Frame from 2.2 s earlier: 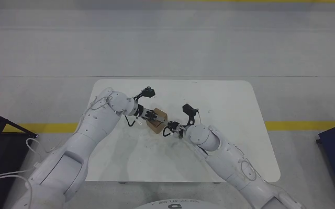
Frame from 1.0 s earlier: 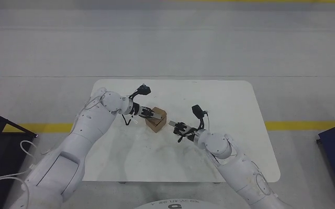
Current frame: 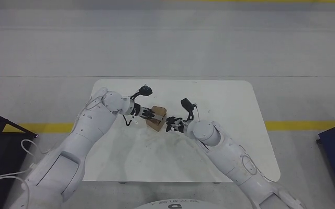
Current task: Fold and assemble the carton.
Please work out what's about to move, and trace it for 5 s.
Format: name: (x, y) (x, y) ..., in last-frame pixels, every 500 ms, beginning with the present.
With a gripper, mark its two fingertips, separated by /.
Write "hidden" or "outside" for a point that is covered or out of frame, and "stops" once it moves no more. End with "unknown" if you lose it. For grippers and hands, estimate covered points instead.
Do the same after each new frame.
left gripper: (163, 118)/(162, 119) (159, 114)/(158, 115) (157, 111)/(156, 112) (158, 110)/(157, 112) (159, 111)/(158, 113) stops

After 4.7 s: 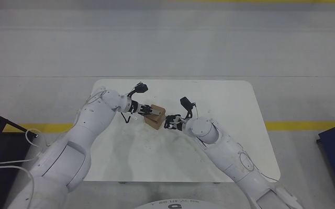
left gripper: (160, 112)/(160, 114) (160, 113)/(160, 114) (160, 113)/(160, 114) (160, 113)/(159, 115) (160, 113)/(159, 115) (160, 114)/(159, 115) (159, 116)/(159, 117) (159, 116)/(158, 117) (155, 112)/(154, 114) (150, 108)/(149, 110) (145, 106)/(145, 107)
right gripper: (162, 118)/(162, 119) (161, 117)/(161, 119) (161, 116)/(160, 118) (161, 115)/(160, 116) (161, 113)/(161, 114) (163, 111)/(162, 113) (163, 111)/(163, 112) (162, 110)/(162, 111) (164, 111)/(164, 112) (167, 112)/(166, 114) (166, 113)/(165, 114)

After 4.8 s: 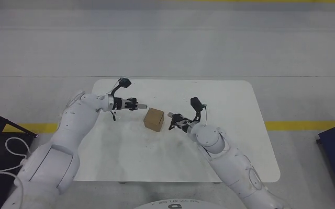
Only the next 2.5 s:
left gripper: (147, 106)/(147, 107) (143, 106)/(142, 107) (139, 106)/(138, 107) (135, 106)/(134, 107) (139, 105)/(138, 106) (148, 112)/(148, 113)
right gripper: (169, 113)/(168, 115) (162, 111)/(161, 114) (155, 110)/(155, 113) (149, 108)/(148, 111) (160, 114)/(160, 117) (160, 115)/(160, 117)

